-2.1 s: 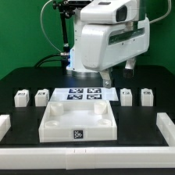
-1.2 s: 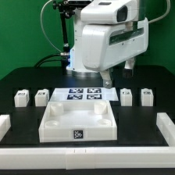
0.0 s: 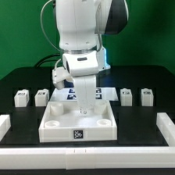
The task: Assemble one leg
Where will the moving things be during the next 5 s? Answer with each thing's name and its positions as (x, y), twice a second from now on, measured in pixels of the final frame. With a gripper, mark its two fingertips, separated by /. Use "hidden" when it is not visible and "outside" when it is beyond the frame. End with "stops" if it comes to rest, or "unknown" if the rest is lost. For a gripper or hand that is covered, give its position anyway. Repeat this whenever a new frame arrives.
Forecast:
white square tabletop: (78, 121) (82, 123) (89, 125) (111, 129) (129, 132) stops
gripper: (84, 113)/(81, 102) (82, 109)/(82, 106) (82, 108)/(82, 107) (106, 114)/(105, 113) (126, 116)/(126, 114) (125, 119)/(123, 112) (126, 123)/(122, 109) (125, 119)/(124, 106) (140, 94)/(153, 85) (136, 92)/(160, 87) (137, 93)/(162, 90)

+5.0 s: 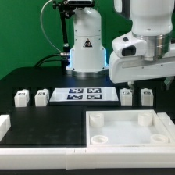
white tagged table leg: (147, 97) (147, 97) (148, 97) (148, 97) (151, 94) (149, 83) (147, 73) (146, 74) (146, 75) (146, 80) (153, 96)
gripper: (137, 93)/(162, 90) (143, 91)/(167, 90) (142, 98)/(166, 97) (143, 99)/(162, 98) (148, 99)/(158, 98) (142, 85)/(153, 84) (141, 75)/(152, 73) (139, 57)/(153, 55) (136, 64)/(150, 62) (136, 71)/(152, 70) (148, 93)/(164, 91)

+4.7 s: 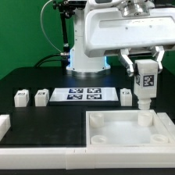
white tagged table leg: (146, 83) (158, 105) (162, 116) (162, 120) (159, 122) (159, 122) (159, 122) (160, 122) (162, 122) stops
gripper: (137, 73)/(153, 72) (150, 104)/(166, 102) (155, 107)/(170, 105) (150, 111)/(165, 109) (148, 115)/(173, 111) (144, 116)/outside (140, 114)/(173, 108) (146, 117)/outside (152, 115)/outside (160, 113)/outside (150, 112)/(167, 111)

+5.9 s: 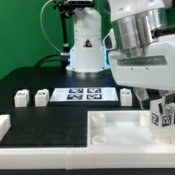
white tagged table leg: (162, 122) (160, 122) (159, 122) (160, 122) (160, 122) (159, 123) (158, 123) (158, 123) (160, 123) (161, 123) (162, 124)
gripper: (150, 109)/(164, 112) (143, 113)/outside (145, 115)/(173, 109) (151, 113)/(167, 112) (150, 110)/(158, 114) (143, 107)/(167, 115) (137, 112)/(173, 113) (146, 114)/(166, 113) (151, 114)/(165, 118) (154, 112)/(157, 116) (149, 113)/(170, 121)

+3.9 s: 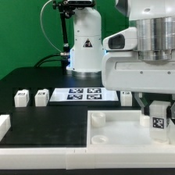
gripper: (152, 115)/(168, 116) (154, 112)/(158, 117) (150, 111)/(165, 120) (144, 114)/outside (148, 116)/outside (157, 115)/(171, 119) (163, 116)/(166, 122) (154, 113)/(173, 124) (147, 115)/outside (148, 118)/outside (156, 117)/(167, 124)

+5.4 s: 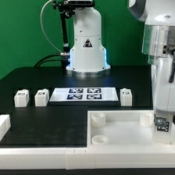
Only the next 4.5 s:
gripper: (160, 117)/(161, 123) (149, 115)/(165, 127) (144, 115)/outside (146, 116)/outside (154, 117)/(169, 120) (159, 116)/(160, 121) (163, 116)/(162, 121) (154, 112)/(169, 125) (148, 111)/outside (148, 113)/outside

